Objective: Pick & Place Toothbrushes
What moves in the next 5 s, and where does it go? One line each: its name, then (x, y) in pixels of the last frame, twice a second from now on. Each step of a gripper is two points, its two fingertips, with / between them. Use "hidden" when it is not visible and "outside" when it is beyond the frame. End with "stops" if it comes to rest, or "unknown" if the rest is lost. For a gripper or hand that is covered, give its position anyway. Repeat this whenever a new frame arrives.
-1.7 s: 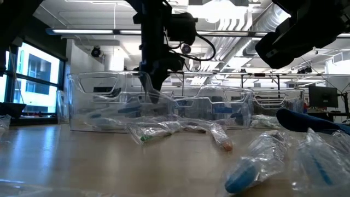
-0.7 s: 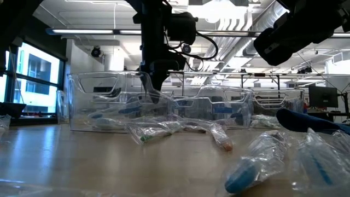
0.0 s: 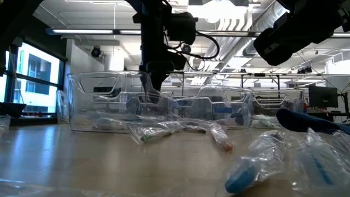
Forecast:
robot's left gripper: (152, 102)/(154, 103) (144, 76)/(146, 80) (151, 46)/(151, 48) (172, 13)/(172, 11) outside outside (182, 5)/(180, 4) (153, 18)/(148, 17) (137, 16)/(131, 16) (121, 31)/(112, 26) (113, 79)/(108, 76)
robot's right gripper: (271, 38)/(271, 38) (271, 38)/(271, 39) (260, 36)/(260, 37) (260, 36)/(260, 36) (260, 36)/(260, 36) (260, 36)/(260, 36) (253, 30)/(252, 31) (241, 22)/(241, 23) (219, 59)/(219, 59) (200, 80)/(201, 80) (199, 77)/(199, 78)

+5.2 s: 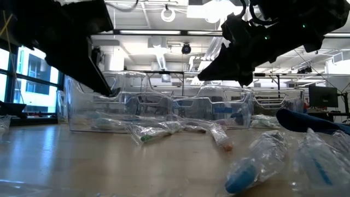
clear plastic bin: (120, 103) (125, 104) (127, 105) (127, 105) (127, 105) (127, 105) (127, 105) (127, 105) (107, 105) (95, 105) (95, 105)
wrapped blue and white toothbrush: (125, 118) (129, 119) (131, 119) (131, 119) (131, 119) (131, 119) (131, 119) (130, 119) (113, 119) (101, 119) (101, 119)
robot's left gripper: (110, 94)/(107, 93) (112, 103)/(111, 105) (119, 87)/(116, 89) (128, 38)/(124, 38) (132, 17)/(128, 15) (132, 48)/(129, 46) (127, 65)/(125, 65) (98, 80)/(95, 81) (67, 87)/(63, 87) (69, 80)/(65, 80) (109, 16)/(104, 14)
robot's right gripper: (199, 77)/(199, 77) (200, 80)/(200, 80) (199, 77)/(199, 77) (185, 50)/(185, 50) (180, 50)/(180, 51) (183, 51)/(183, 51) (184, 53)/(184, 53) (185, 55)/(185, 55) stops

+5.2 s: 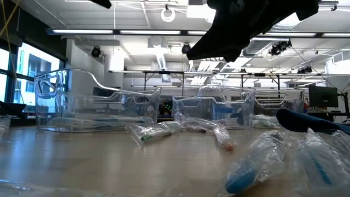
robot's left gripper: (111, 7)/(105, 5) (118, 8)/(113, 6) outside outside outside outside outside outside outside outside outside
robot's right gripper: (189, 56)/(189, 56) (192, 53)/(192, 54) (192, 54)/(192, 54) (192, 54)/(192, 54) (192, 54)/(192, 54) (185, 52)/(185, 52) (182, 59)/(182, 59) (179, 61)/(179, 61) (175, 49)/(175, 49) stops

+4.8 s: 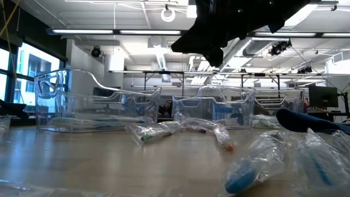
robot's right gripper: (173, 47)/(174, 48) (174, 49)/(174, 49) (173, 48)/(173, 48) (175, 32)/(175, 32) (184, 20)/(184, 20) (182, 4)/(182, 4) (177, 2)/(177, 3) (176, 0)/(176, 1) (177, 1)/(177, 2) outside (192, 43)/(192, 44)

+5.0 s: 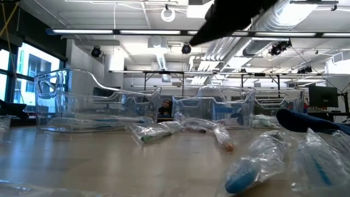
wrapped orange toothbrush: (223, 137) (223, 137) (223, 137) (223, 137) (223, 137) (224, 137) (227, 137) (230, 137) (247, 137) stops
robot's right gripper: (192, 43)/(192, 44) (200, 71)/(200, 71) (195, 71)/(198, 76) (193, 65)/(197, 70) (197, 68)/(197, 69) (206, 116)/(206, 116) (214, 124)/(214, 124) (215, 130)/(215, 130) (227, 132)/(227, 132) (239, 119)/(239, 119) (258, 96)/(258, 96)

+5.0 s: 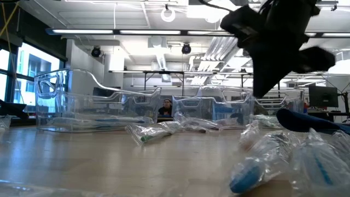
robot's right gripper: (258, 96)/(258, 96) (251, 74)/(251, 74) (237, 95)/(237, 95) (237, 95)/(237, 95) (243, 98)/(244, 98) (243, 98)/(244, 99) (230, 93)/(246, 100) (215, 84)/(232, 94) (226, 102)/(245, 110) (227, 118)/(250, 125) (232, 121)/(256, 128)

